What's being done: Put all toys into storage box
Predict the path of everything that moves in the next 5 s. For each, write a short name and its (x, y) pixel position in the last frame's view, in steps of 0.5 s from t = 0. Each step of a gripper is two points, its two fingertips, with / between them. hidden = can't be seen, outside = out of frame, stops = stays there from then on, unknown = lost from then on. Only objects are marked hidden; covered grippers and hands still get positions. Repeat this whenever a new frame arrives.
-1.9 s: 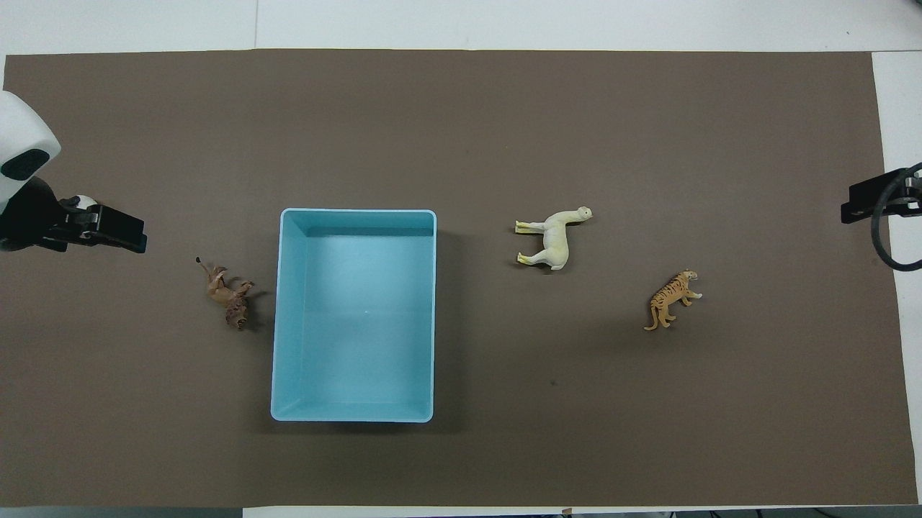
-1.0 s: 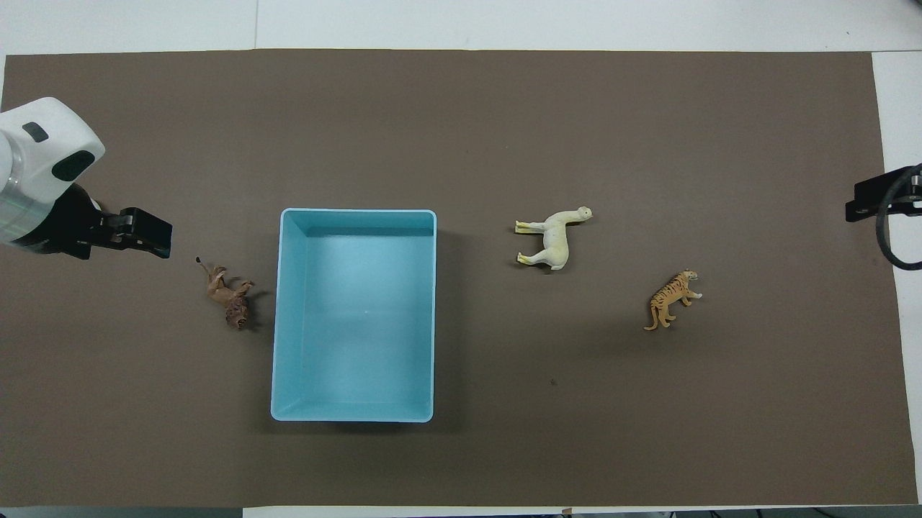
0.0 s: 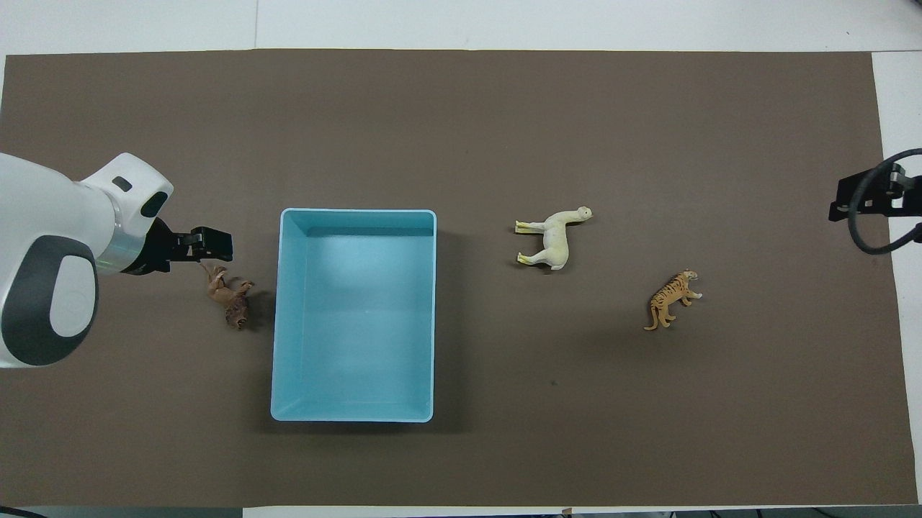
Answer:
brown toy lion: (230, 296) (230, 296) (230, 296) (228, 295) (234, 270) (286, 258) (359, 263) (361, 264) (362, 265) (363, 265) hidden
orange toy tiger: (671, 299) (671, 299) (671, 299) (671, 299) (671, 299) (671, 299) (671, 299) (666, 281) (661, 263) (552, 238) hidden
robot's left gripper: (223, 251)/(165, 262) (233, 257)/(187, 285) (222, 263)/(189, 302) (234, 273)/(213, 300) (206, 253)/(192, 268) (282, 237)/(267, 253) (297, 225)/(255, 263) (219, 224)/(165, 252) (219, 224)/(165, 252) (174, 232)/(117, 253) (90, 254)/(27, 270)
robot's right gripper: (918, 231)/(836, 212) (787, 239)/(723, 210) (733, 267)/(681, 235) (697, 288)/(652, 256) (697, 294)/(655, 262) (693, 300)/(653, 268) (688, 306)/(651, 272) (671, 294)/(653, 275) (671, 279)/(655, 264) (585, 214)/(565, 196) (408, 240)/(389, 223)

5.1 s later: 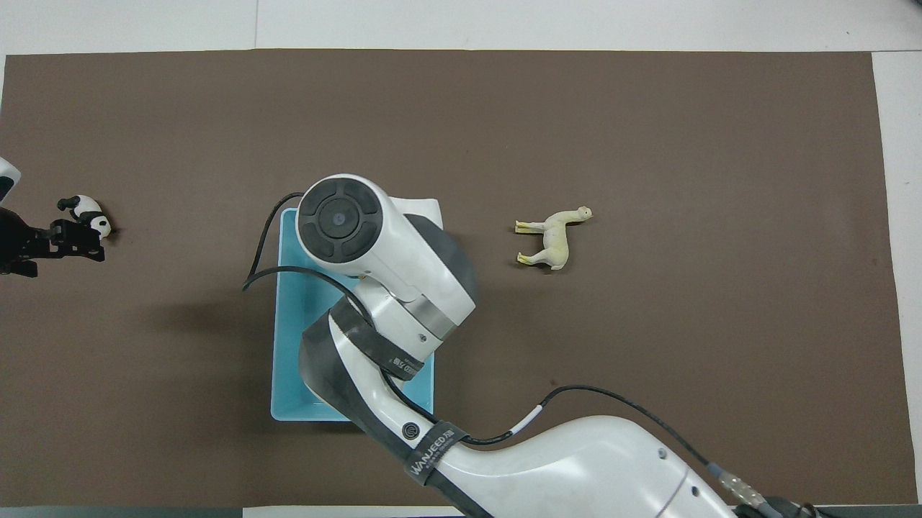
black and white toy panda: (86, 216) (86, 216) (86, 216) (86, 216) (86, 217) (91, 219) (143, 207) (317, 236) (338, 294) stops
cream toy llama: (553, 239) (553, 239) (553, 239) hidden (553, 239) (553, 239) (553, 239) (553, 239) (548, 245) (500, 224) hidden
robot's left gripper: (93, 253)/(29, 269) (81, 223)/(15, 237) (63, 206)/(3, 221) (96, 199)/(44, 212) (102, 212)/(54, 224) (102, 215)/(75, 224) (153, 199)/(123, 215) (326, 222)/(303, 243) (340, 242)/(297, 279) (189, 230)/(127, 261) (127, 263)/(53, 277)
robot's right gripper: (392, 251)/(373, 236) (376, 287)/(341, 261) (452, 241)/(405, 200) (566, 210)/(504, 201) (595, 195)/(540, 206) (582, 222)/(532, 233) (577, 231)/(528, 240) (574, 240)/(529, 247) (558, 246)/(536, 249) (525, 231)/(500, 233) (418, 254)/(392, 255)

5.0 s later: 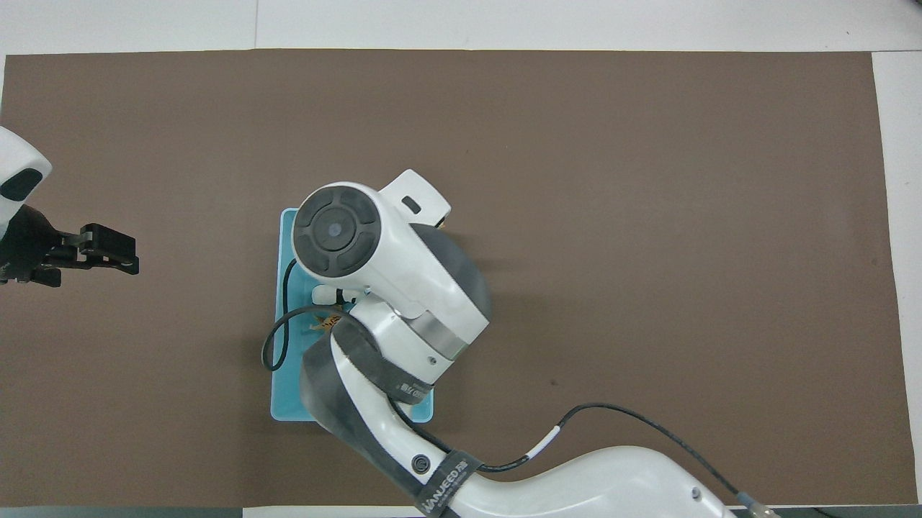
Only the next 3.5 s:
cream toy llama: hidden (363, 298) (385, 313) stops
robot's left gripper: (127, 264)/(54, 277) (128, 265)/(56, 272) (130, 248)/(59, 255) (139, 249)/(71, 257) (129, 242)/(60, 251) (122, 242)/(52, 252) (103, 242)/(30, 253) (97, 242)/(22, 253)
robot's right gripper: (414, 257)/(388, 258) (368, 298)/(337, 300) (390, 283)/(332, 286) (497, 164)/(428, 160) (723, 79)/(647, 79) (888, 119)/(805, 113) (886, 232)/(808, 224) (917, 233)/(839, 226)

